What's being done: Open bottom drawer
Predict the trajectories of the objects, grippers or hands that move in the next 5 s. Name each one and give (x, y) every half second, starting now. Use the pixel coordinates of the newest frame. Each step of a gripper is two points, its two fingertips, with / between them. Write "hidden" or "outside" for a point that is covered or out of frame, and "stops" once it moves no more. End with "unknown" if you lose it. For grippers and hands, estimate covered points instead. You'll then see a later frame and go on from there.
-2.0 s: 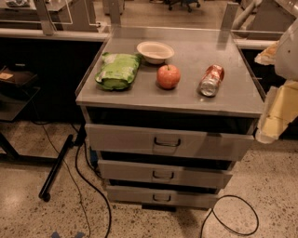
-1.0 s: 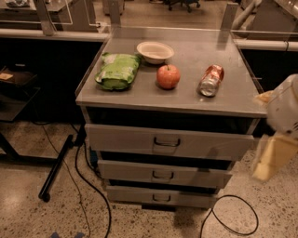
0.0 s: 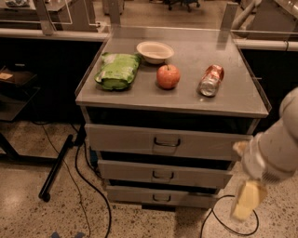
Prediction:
white gripper with yellow fingers: (234, 146)/(237, 218) (228, 161)/(230, 230) (220, 178)/(223, 236) (210, 193)/(212, 236) (207, 198)/(208, 236) (201, 200)/(202, 236) (198, 202)/(197, 236) (200, 202)/(196, 236) (201, 201)/(194, 236) (201, 200)/(192, 236) (202, 198)/(189, 234)

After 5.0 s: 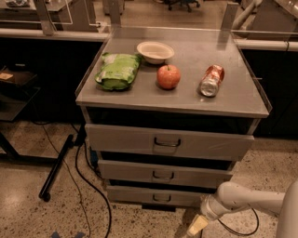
gray drawer with black handle: (162, 193) (162, 193) (162, 193) (162, 193) (162, 193) (162, 193) (162, 193) (162, 193) (162, 193) (161, 197) (161, 205)
white gripper with yellow fingers: (202, 198)/(189, 234) (202, 197)/(190, 232) (201, 196)/(188, 229) (200, 193)/(185, 226) (200, 190)/(183, 222) (198, 191)/(181, 222) (198, 191)/(181, 221) (198, 190)/(181, 221) (197, 191)/(180, 222) (197, 196)/(182, 228) (199, 210)/(189, 236)

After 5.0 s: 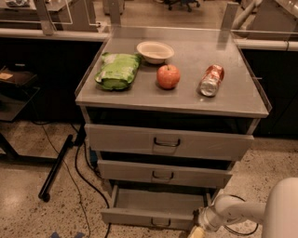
gray drawer with black handle: (161, 205) (161, 207) (161, 208) (161, 208) (161, 209) (161, 209) (161, 210) (161, 210) (161, 210) (160, 211) (160, 213)
white gripper with yellow fingers: (199, 210)/(189, 236) (198, 211)/(189, 236) (201, 215)/(192, 236) (207, 219)/(197, 236) (207, 220)/(198, 236) (205, 218)/(196, 236) (203, 217)/(195, 236) (200, 217)/(193, 236) (198, 217)/(190, 236) (202, 223)/(194, 236) (206, 228)/(197, 236)

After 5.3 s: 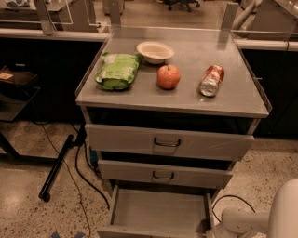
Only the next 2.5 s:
white gripper with yellow fingers: (208, 232)/(199, 236) (207, 232)/(198, 236) (205, 231)/(196, 236) (207, 235)/(199, 236) (211, 236)/(203, 236) (212, 236)/(203, 236)

